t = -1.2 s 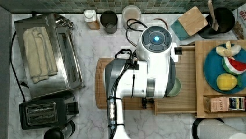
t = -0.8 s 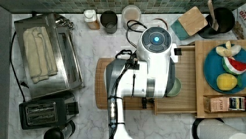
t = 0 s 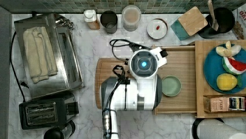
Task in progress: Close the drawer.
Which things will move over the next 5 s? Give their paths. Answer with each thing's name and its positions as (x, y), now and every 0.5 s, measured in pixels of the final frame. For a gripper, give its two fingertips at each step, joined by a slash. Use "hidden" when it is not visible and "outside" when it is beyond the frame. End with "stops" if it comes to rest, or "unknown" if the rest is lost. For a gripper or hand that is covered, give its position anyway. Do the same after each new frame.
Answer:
wooden drawer with black handle: (174, 79) (174, 79) (174, 79) (174, 79) (174, 79) (174, 79) (174, 79) (175, 79) (182, 79) (194, 79) (209, 79)
small green bowl: (171, 86) (171, 86) (171, 86) (171, 86) (171, 86) (171, 86) (171, 86) (171, 86) (178, 86) (190, 85) (198, 85)
gripper: (140, 67)/(137, 66) (126, 71)/(123, 70) (126, 70)/(122, 70) (124, 71)/(121, 71) (124, 74)/(121, 74) (126, 74)/(123, 75) (127, 76)/(124, 76) (135, 75)/(132, 76) (148, 77)/(145, 77) (158, 77)/(155, 78) (174, 75)/(171, 76)

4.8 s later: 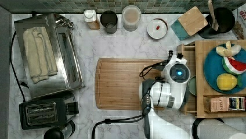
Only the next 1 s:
wooden drawer with black handle: (202, 79) (215, 79) (215, 79)
gripper: (167, 76)/(164, 77) (180, 74)/(177, 75) (180, 74)/(177, 74)

